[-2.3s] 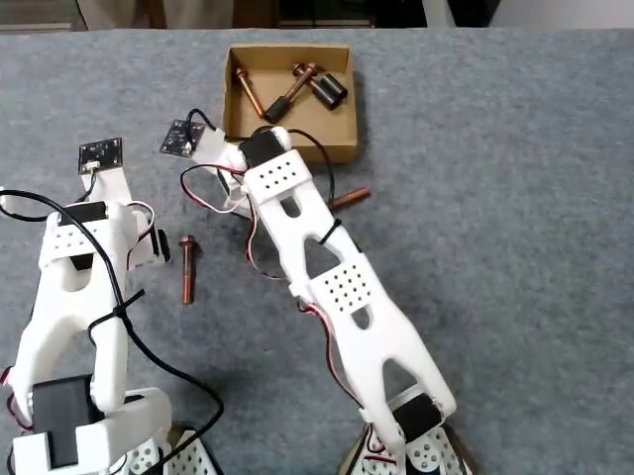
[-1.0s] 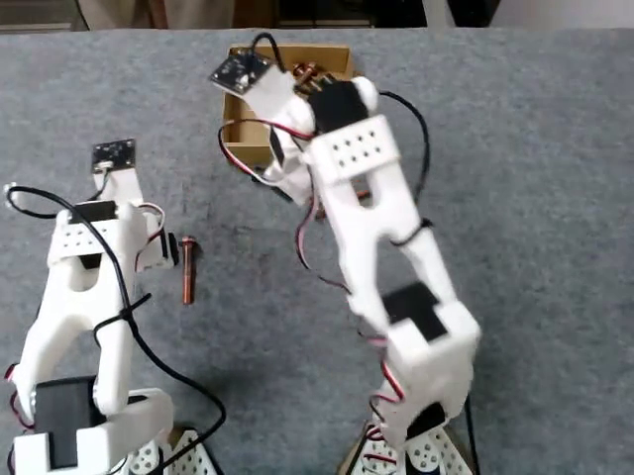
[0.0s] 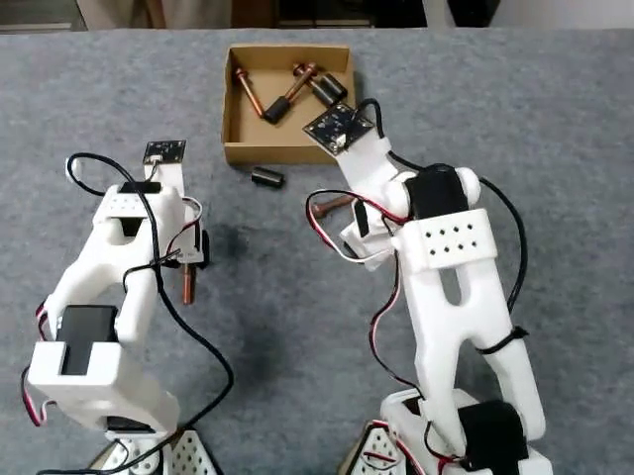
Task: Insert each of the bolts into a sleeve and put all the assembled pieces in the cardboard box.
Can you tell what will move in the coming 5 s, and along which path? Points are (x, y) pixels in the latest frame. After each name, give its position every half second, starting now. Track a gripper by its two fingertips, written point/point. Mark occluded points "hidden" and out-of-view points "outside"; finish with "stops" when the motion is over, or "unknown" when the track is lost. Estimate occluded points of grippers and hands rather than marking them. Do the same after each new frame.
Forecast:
copper bolt: (188, 269) (188, 269) (170, 241) (172, 222) (175, 202) (182, 188) (208, 193) (228, 196) (229, 192) (232, 191) (238, 195)
left gripper: (171, 264)/(204, 265) (182, 260)/(197, 260) (163, 227)/(180, 227) (162, 208)/(182, 207) (163, 193)/(184, 191) (169, 181)/(192, 179) (196, 187)/(218, 186) (217, 191)/(239, 190) (218, 186)/(241, 185) (220, 184)/(244, 183) (227, 188)/(250, 187)
right gripper: (388, 251)/(405, 239) (388, 251)/(405, 239) (369, 282)/(387, 268) (319, 269)/(338, 253) (272, 260)/(291, 242) (234, 254)/(254, 233) (235, 255)/(254, 233) (236, 255)/(255, 231) (239, 249)/(258, 223) stops

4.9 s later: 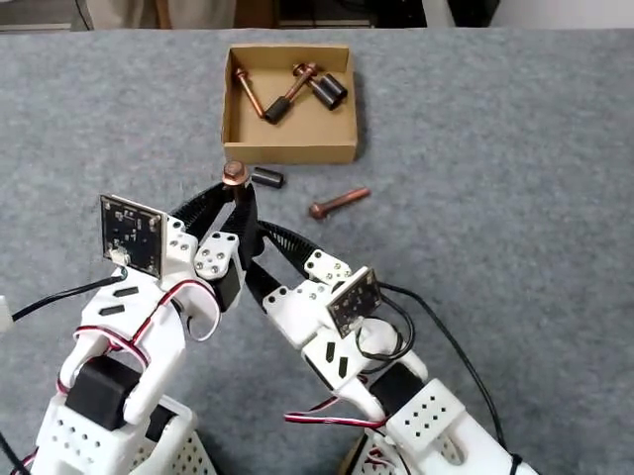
copper bolt: (238, 192) (239, 205) (240, 204) (241, 203) (242, 205) (244, 218) (246, 231) (270, 201) (310, 142) hidden hidden
black sleeve: (251, 238) (251, 238) (251, 239) (251, 239) (251, 240) (251, 241) (251, 242) (273, 209) (311, 154) hidden hidden
left gripper: (227, 185)/(250, 184) (227, 200)/(251, 200) (228, 198)/(252, 198) (229, 196)/(253, 197) (229, 195)/(257, 199) (225, 198)/(277, 216) (221, 201)/(296, 233) (180, 193)/(268, 215) (116, 178)/(209, 175) (116, 183)/(206, 176) (116, 188)/(203, 176)
right gripper: (239, 249)/(259, 223) (239, 249)/(259, 224) (239, 250)/(259, 224) (239, 250)/(259, 224) (239, 250)/(260, 225) (239, 251)/(260, 225) (239, 251)/(260, 225) (260, 213)/(284, 194) (295, 148)/(324, 141) (294, 133)/(326, 128) (293, 118)/(327, 116)

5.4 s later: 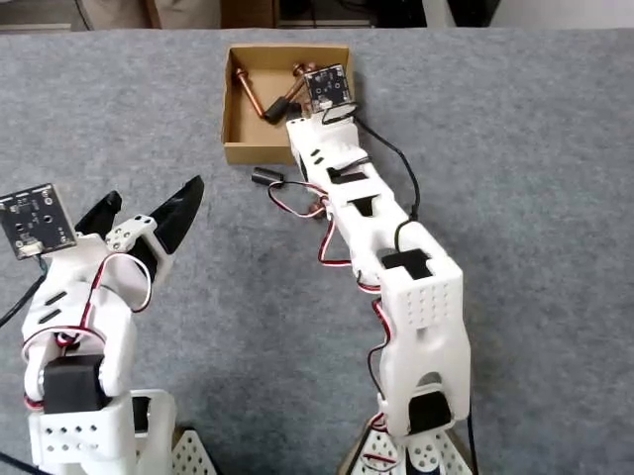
left gripper: (116, 192)/(200, 176) (126, 202)/(198, 169) (186, 191)/(262, 159) (170, 196)/(246, 163) (122, 231)/(181, 188) (118, 240)/(175, 196) (126, 243)/(184, 200) (131, 245)/(189, 202) (131, 245)/(189, 202) (132, 257)/(204, 226) (174, 217)/(256, 203)
right gripper: (292, 106)/(329, 107) (302, 125)/(342, 121) (381, 144)/(428, 142) (359, 160)/(401, 148) (293, 196)/(326, 173) (274, 198)/(299, 175) (266, 191)/(283, 170) (262, 187)/(272, 168) (263, 183)/(274, 165) (281, 118)/(299, 103) (421, 96)/(443, 88)

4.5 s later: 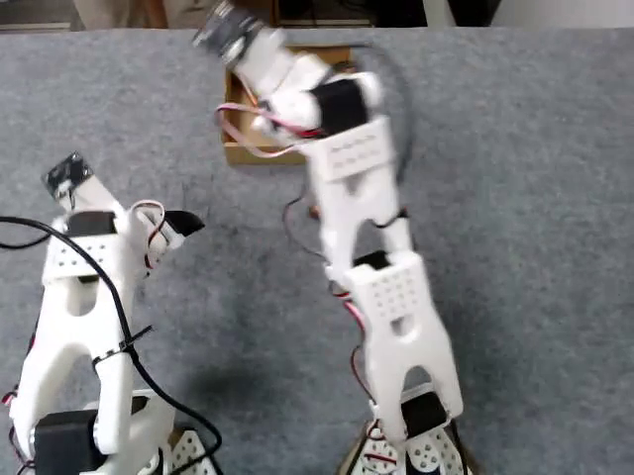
copper bolt: (339, 203) (339, 203) (339, 203) (339, 203) (339, 202) (339, 202) hidden hidden hidden hidden (256, 268)
left gripper: (132, 257)/(204, 226) (174, 217)/(256, 203) (252, 207)/(328, 210) (282, 194)/(335, 201) (301, 195)/(335, 209) (315, 198)/(334, 216) (311, 205)/(322, 220) (307, 217)/(318, 233) (285, 232)/(292, 248) (258, 247)/(260, 263) (236, 257)/(235, 275)
right gripper: (281, 118)/(299, 103) (421, 96)/(443, 88) (512, 175)/(534, 174) (511, 223)/(532, 220) (508, 231)/(529, 227) (505, 237)/(526, 232) stops

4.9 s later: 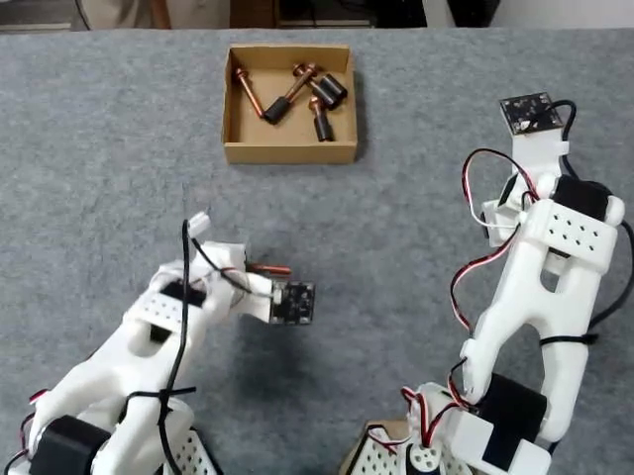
copper bolt: (256, 268) hidden hidden hidden (255, 257) (255, 257) (255, 257) (255, 257) (244, 266) (237, 271) (237, 271)
left gripper: (237, 259)/(235, 274) (232, 248)/(236, 279) (225, 241)/(241, 281) (208, 254)/(255, 275) (202, 261)/(267, 259) (212, 263)/(268, 244) (221, 268)/(262, 248) (227, 267)/(263, 248) (225, 264)/(248, 253) (219, 261)/(237, 254) (214, 263)/(239, 254)
right gripper: (502, 235)/(523, 230) (502, 235)/(523, 230) (497, 233)/(518, 227) (473, 223)/(493, 216) (458, 217)/(478, 210) stops

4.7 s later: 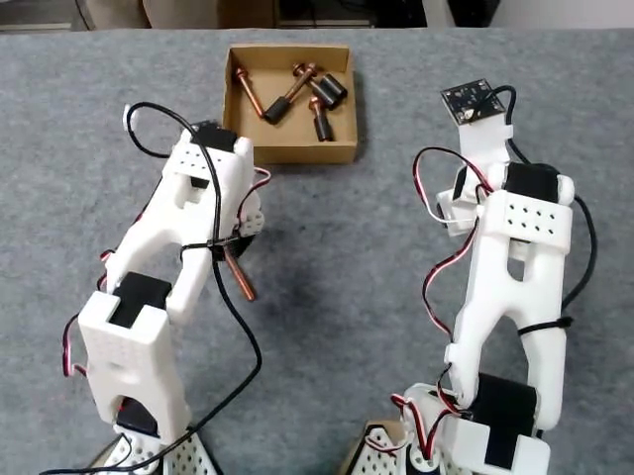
copper bolt: (237, 271) (237, 271) (237, 271) (237, 271) (228, 276) (193, 233) (171, 183) (185, 163) (212, 163) (228, 172) (236, 187)
black sleeve: hidden hidden hidden hidden hidden hidden (318, 203) (299, 214) (266, 231) (255, 236) (257, 231)
left gripper: (217, 260)/(237, 254) (212, 265)/(240, 254) (208, 270)/(244, 253) (212, 272)/(244, 257) (212, 270)/(230, 262) (183, 222)/(202, 220) (160, 174)/(181, 172) (171, 154)/(195, 152) (197, 151)/(223, 150) (212, 159)/(239, 160) (221, 175)/(247, 177)
right gripper: (459, 217)/(478, 210) (459, 217)/(478, 210) (459, 217)/(478, 210) (459, 217)/(478, 210) (459, 217)/(478, 210) (401, 234)/(420, 223) (327, 222)/(350, 208) (284, 216)/(309, 200) (251, 236)/(276, 217) (240, 243)/(264, 221) (243, 242)/(265, 216)

